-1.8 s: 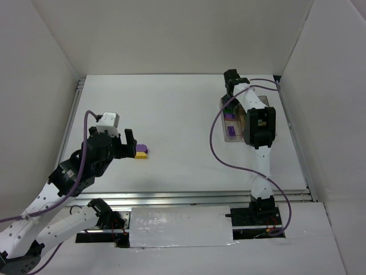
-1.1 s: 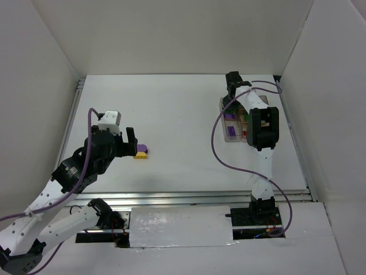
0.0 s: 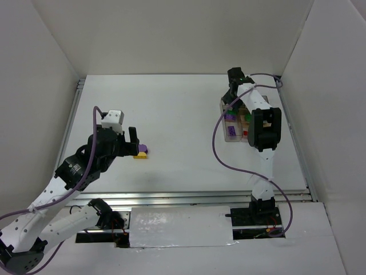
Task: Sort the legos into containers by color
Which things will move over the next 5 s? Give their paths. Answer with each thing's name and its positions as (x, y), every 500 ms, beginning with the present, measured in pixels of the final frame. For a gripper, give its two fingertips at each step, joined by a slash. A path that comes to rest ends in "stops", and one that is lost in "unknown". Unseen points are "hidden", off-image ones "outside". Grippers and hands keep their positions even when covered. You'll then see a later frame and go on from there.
robot's right gripper: (227, 104)/(235, 109) (226, 106)/(234, 111) (226, 105)/(233, 109) (226, 107)/(233, 112) (225, 108)/(233, 113) (228, 113)/(231, 114) stops

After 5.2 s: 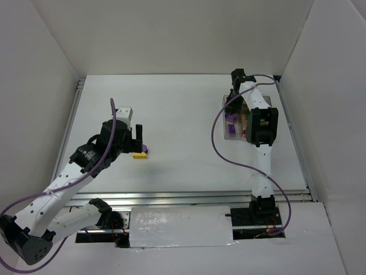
purple rectangular lego brick: (232, 118) (234, 118) (236, 119) (238, 121) stops
robot's right gripper: (228, 113)/(232, 114) (228, 106)/(234, 110) (221, 98)/(234, 110) (222, 103)/(232, 116) (229, 97)/(236, 111) (235, 101)/(239, 111) (234, 104)/(237, 112) (231, 110)/(234, 117) (230, 107)/(234, 116) (230, 108)/(233, 114) (230, 108)/(232, 113)

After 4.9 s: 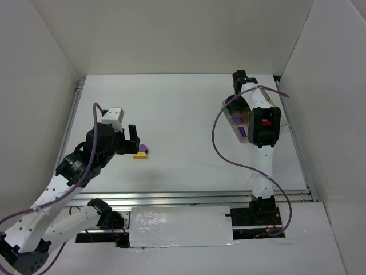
green lego brick: (230, 109) (229, 104) (256, 90) (258, 106) (255, 114) (253, 114) hidden hidden hidden (253, 114) (253, 114)
purple rounded lego piece: (141, 149) (141, 149) (141, 149) (141, 149) (141, 149) (141, 149) (141, 149) hidden hidden (177, 148) (177, 149)
robot's left gripper: (117, 137)/(139, 139) (117, 137)/(139, 138) (115, 136)/(137, 138) (115, 137)/(137, 138) (115, 137)/(138, 138) (127, 140)/(147, 137) (131, 151)/(149, 148) (133, 157)/(148, 154) (152, 154)/(167, 156) (171, 148)/(181, 158) (171, 148)/(180, 159)
robot's right gripper: (230, 108)/(232, 113) (232, 102)/(234, 107) (252, 82)/(255, 88) (260, 108)/(264, 113) (258, 104)/(271, 117) (211, 100)/(230, 107) (203, 119)/(220, 123) (201, 119)/(218, 123) (206, 117)/(221, 124) (178, 134)/(190, 136) (174, 146)/(181, 146)

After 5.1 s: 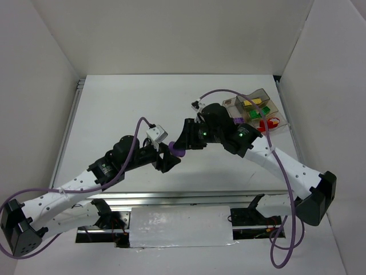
purple rounded lego piece: (177, 149) (190, 128) (233, 109) (235, 108) hidden hidden hidden (235, 111) stops
short yellow lego brick: hidden (173, 152) (173, 147) hidden (176, 136) (179, 137) (182, 135) (237, 109) (252, 97) (253, 97) (253, 102)
robot's left gripper: (171, 148)/(180, 159) (169, 146)/(180, 157) (168, 144)/(180, 152) (163, 139)/(177, 144) (168, 131)/(181, 137) (178, 131)/(188, 145) (178, 131)/(188, 146) (140, 122)/(163, 122) (121, 142)/(144, 145) (118, 142)/(141, 145) (106, 140)/(129, 138)
robot's right gripper: (174, 146)/(180, 146) (188, 125)/(193, 127) (235, 98)/(241, 102) (233, 101)/(245, 109) (212, 104)/(227, 113) (178, 130)/(192, 131) (174, 142)/(180, 142) (239, 101)/(244, 105) (254, 89)/(258, 95) (253, 89)/(258, 98) (245, 81)/(258, 94)

